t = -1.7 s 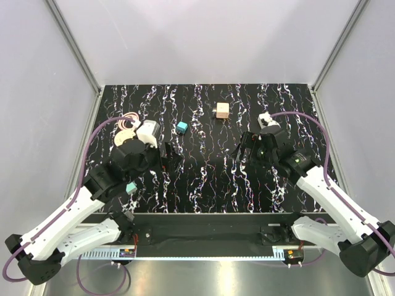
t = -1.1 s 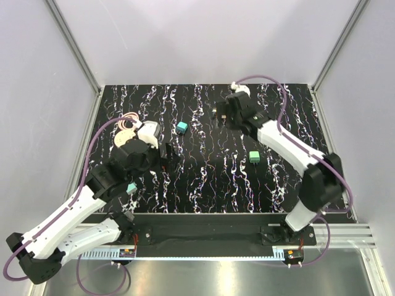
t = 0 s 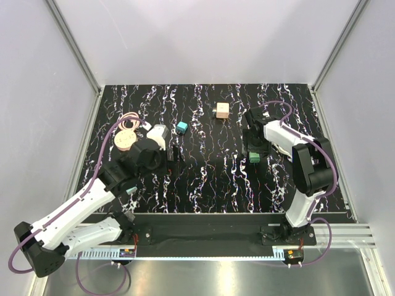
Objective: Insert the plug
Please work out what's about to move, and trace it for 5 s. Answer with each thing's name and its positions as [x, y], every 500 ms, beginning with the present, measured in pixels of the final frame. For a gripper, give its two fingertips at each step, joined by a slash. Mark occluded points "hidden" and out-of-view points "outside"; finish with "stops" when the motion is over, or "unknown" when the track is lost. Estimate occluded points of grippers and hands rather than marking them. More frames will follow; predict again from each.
green plug: [254, 157] [234, 155] [220, 156] [213, 162] [207, 168] [193, 163] [172, 144] hidden [114, 140] [116, 136] [123, 134]
robot's left gripper: [165, 162]/[185, 165] [169, 162]/[188, 165] [180, 164]/[192, 163] [196, 166]/[205, 164] [205, 171]/[210, 170] [203, 169]/[207, 169] [156, 133]/[161, 131] [117, 122]/[123, 120] [112, 139]/[117, 138] [114, 135]/[119, 133] [124, 132]/[130, 131]
robot's right gripper: [246, 155]/[262, 156] [247, 157]/[256, 158] [213, 168]/[220, 164] [206, 174]/[211, 167] [204, 176]/[209, 169] [203, 181]/[214, 167] [211, 179]/[224, 169] [208, 182]/[222, 172] stops

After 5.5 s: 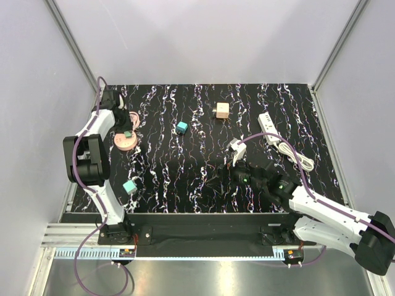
green plug: [128, 134] [128, 134] [128, 134] [129, 135] [132, 136] [135, 139] [135, 141] [132, 139] [131, 139] [133, 142] [134, 142]
round pink power socket: [125, 141] [125, 141] [125, 141] [126, 141] [129, 143] [131, 145] stops
robot's left gripper: [126, 132]/[131, 131] [126, 132]/[131, 131] [126, 132]/[131, 130] [126, 133]/[130, 131] [128, 134]/[132, 132] [131, 136]/[136, 134] stops

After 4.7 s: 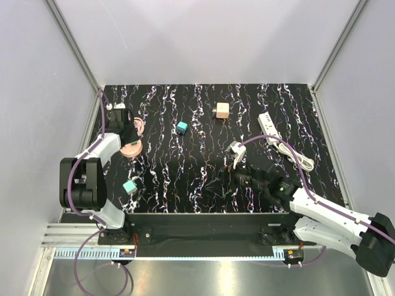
green plug: [134, 142] [133, 141] [133, 141] hidden hidden [131, 142] [162, 133] [178, 143] [181, 145] [186, 156] [187, 161]
robot's left gripper: [130, 139]/[135, 137] [130, 138]/[135, 137] [129, 137]/[134, 135] [129, 138]/[134, 137] [130, 139]/[135, 138] [128, 141]/[134, 139] [162, 127]/[165, 127] [179, 144]/[181, 144] [181, 145]/[183, 145] [183, 158]/[185, 159] [183, 160]/[185, 160]
robot's right gripper: [206, 186]/[218, 175] [206, 187]/[217, 175] [206, 186]/[217, 175] [206, 187]/[217, 175] [206, 187]/[217, 175] [206, 186]/[218, 175] [192, 168]/[202, 150] [180, 160]/[188, 135] [177, 153]/[181, 141] [184, 164]/[187, 151] [185, 169]/[186, 155]

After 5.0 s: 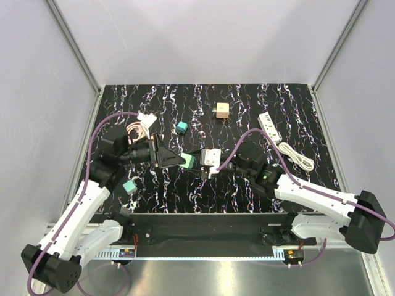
green plug: [187, 161] [188, 161] [151, 145] [130, 145] [128, 147] [130, 146] stops
robot's left gripper: [183, 160]/[185, 161] [185, 160]/[186, 160] [146, 135]/[151, 135] [123, 143]/[129, 142] [125, 145]/[130, 144] [127, 143]/[132, 143] [129, 143]/[134, 143] [128, 141]/[133, 141] [129, 145]/[134, 144] stops
robot's right gripper: [185, 169]/[186, 155] [184, 173]/[187, 153] [199, 177]/[208, 153] [205, 175]/[217, 152] stops

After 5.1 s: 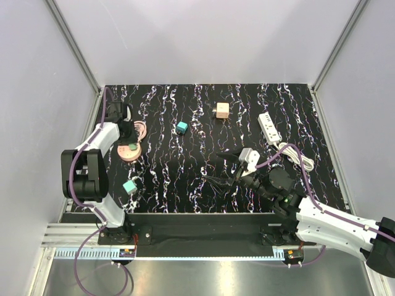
peach cube adapter: [222, 110] [222, 110] [222, 110] [222, 110] hidden hidden hidden [204, 129] [193, 130] [189, 133] [188, 136]
robot's left gripper: [131, 145]/[136, 144] [131, 143]/[136, 142] [127, 143]/[146, 140] [144, 132]/[164, 134] [144, 147]/[163, 150] [146, 146]/[165, 149] [151, 146]/[168, 150] [165, 139]/[179, 147] [182, 137]/[195, 149] [182, 133]/[197, 144] [185, 136]/[194, 144]
robot's right gripper: [204, 176]/[215, 154] [204, 176]/[215, 155] [203, 174]/[216, 155] [221, 108]/[242, 107] [216, 111]/[234, 107] [218, 113]/[228, 110] [215, 133]/[227, 133] [204, 125]/[203, 134] [194, 131]/[190, 141] [191, 135]/[187, 145] [190, 136]/[186, 146]

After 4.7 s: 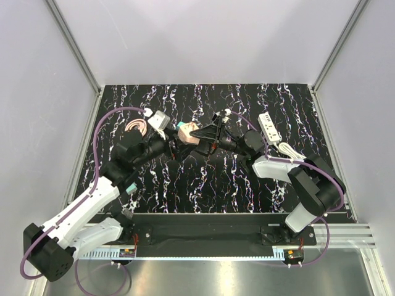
peach cube adapter: [189, 134] [187, 138] [186, 144] [185, 154] [190, 173] [192, 178] [194, 180] [195, 181] [194, 182] [188, 173] [189, 159]
robot's left gripper: [182, 133]/[196, 144] [185, 137]/[194, 146] [184, 145]/[192, 155] [183, 157]/[189, 165] [189, 178]/[189, 185] [190, 182]/[190, 188] [191, 185]/[191, 190] [192, 186]/[192, 191] [192, 168]/[195, 176] [167, 123]/[179, 135] [165, 131]/[175, 146]
robot's right gripper: [191, 135]/[187, 145] [190, 137]/[185, 147] [193, 140]/[187, 150] [215, 148]/[221, 135] [215, 172]/[213, 144] [208, 187]/[197, 159] [201, 194]/[187, 170] [194, 189]/[186, 176] [193, 188]/[185, 172] [188, 180]/[185, 162] [186, 156]/[190, 142]

